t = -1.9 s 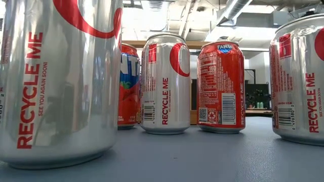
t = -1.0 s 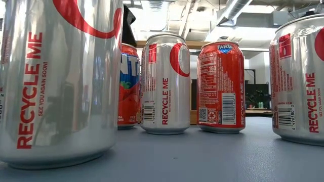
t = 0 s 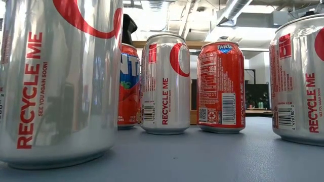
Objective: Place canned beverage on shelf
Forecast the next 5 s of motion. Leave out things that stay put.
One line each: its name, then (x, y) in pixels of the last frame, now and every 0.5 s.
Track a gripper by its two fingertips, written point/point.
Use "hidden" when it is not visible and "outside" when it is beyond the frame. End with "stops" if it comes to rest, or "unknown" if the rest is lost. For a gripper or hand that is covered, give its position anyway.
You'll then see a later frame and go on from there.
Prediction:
red Fanta can: (121, 86) (122, 86) (122, 82) (120, 57) (130, 9) (150, 6) (159, 33) hidden hidden hidden hidden
robot's left gripper: (135, 63)/(118, 52) (128, 70)/(112, 64) (131, 58)/(118, 49) (132, 33)/(118, 17) outside outside (163, 22)/(160, 16) (165, 48)/(163, 44) (166, 64)/(164, 62) (167, 73)/(165, 72) (166, 74)/(165, 72)

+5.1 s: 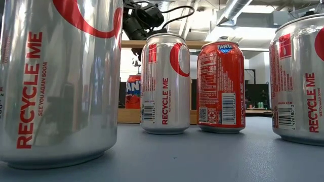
red Fanta can: (221, 87) (221, 87) (221, 87) (221, 87) (221, 87) (221, 87) (221, 87) (221, 87) (221, 87) (221, 87) (232, 86)
robot's left gripper: (165, 75)/(164, 74) (165, 75)/(164, 73) (166, 80)/(165, 78) (164, 80)/(163, 77) (163, 76)/(162, 73) (163, 40)/(158, 30) outside outside outside outside outside
robot's right gripper: outside outside outside outside outside outside outside outside/(222, 20) (217, 48)/(218, 61) (217, 63)/(218, 71) (225, 62)/(221, 67)

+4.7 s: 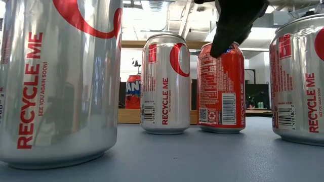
red Fanta can: (221, 87) (239, 84) (250, 78) (248, 67) (245, 58) (235, 60) (234, 59) (238, 63) (244, 69) (249, 74) (250, 75)
silver Diet Coke can: (307, 80) (312, 80) (316, 80) (317, 80) stops
robot's right gripper: (218, 63)/(218, 70) (232, 63)/(222, 66) (253, 42)/(225, 47) (263, 8)/(220, 15) (276, 11)/(223, 18) (263, 12)/(210, 28) (262, 8)/(208, 27) (267, 1)/(205, 27) outside outside outside

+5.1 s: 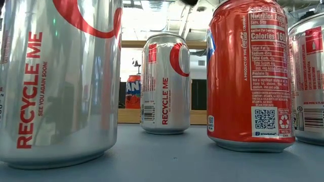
red Fanta can: (250, 75) (250, 75) (250, 75) (252, 75) (254, 74) (248, 23) (211, 3) (189, 21) (191, 52) (190, 78) (186, 82)
robot's left gripper: outside (254, 9)/outside (256, 33)/(247, 3) (264, 45)/(255, 15) (273, 36)/outside (255, 9)/outside outside (180, 7)/outside (186, 46)/(203, 42) (181, 62)/(198, 59) (178, 69)/(195, 65)

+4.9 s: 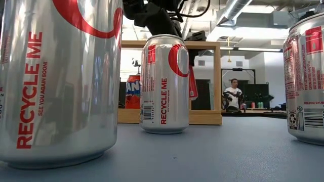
red Fanta can: (186, 81) (186, 87) (186, 92) (187, 94) (190, 94) (188, 95) (187, 95) (186, 95) (186, 95) (186, 95) (183, 95)
robot's left gripper: (177, 65)/(194, 62) (179, 73)/(196, 70) (178, 74)/(195, 73) (180, 77)/(200, 77) (186, 74)/(205, 73) (183, 70)/(202, 70) (185, 37)/(204, 31) outside outside stops
robot's right gripper: outside outside outside outside outside outside outside outside/(213, 2) (191, 49)/(202, 51) (194, 79)/(206, 80) (190, 81)/(202, 82)

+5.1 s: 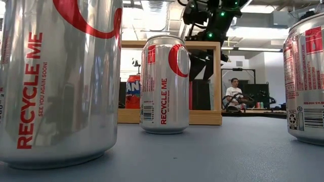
robot's right gripper: (191, 81)/(202, 82) (196, 75)/(207, 75) (180, 71)/(185, 68) (182, 74)/(188, 70) (182, 75)/(188, 72) (181, 76)/(189, 76) (176, 78)/(185, 78) (178, 87)/(185, 85) (183, 89)/(188, 86) (186, 88)/(188, 85) (187, 84)/(188, 82)

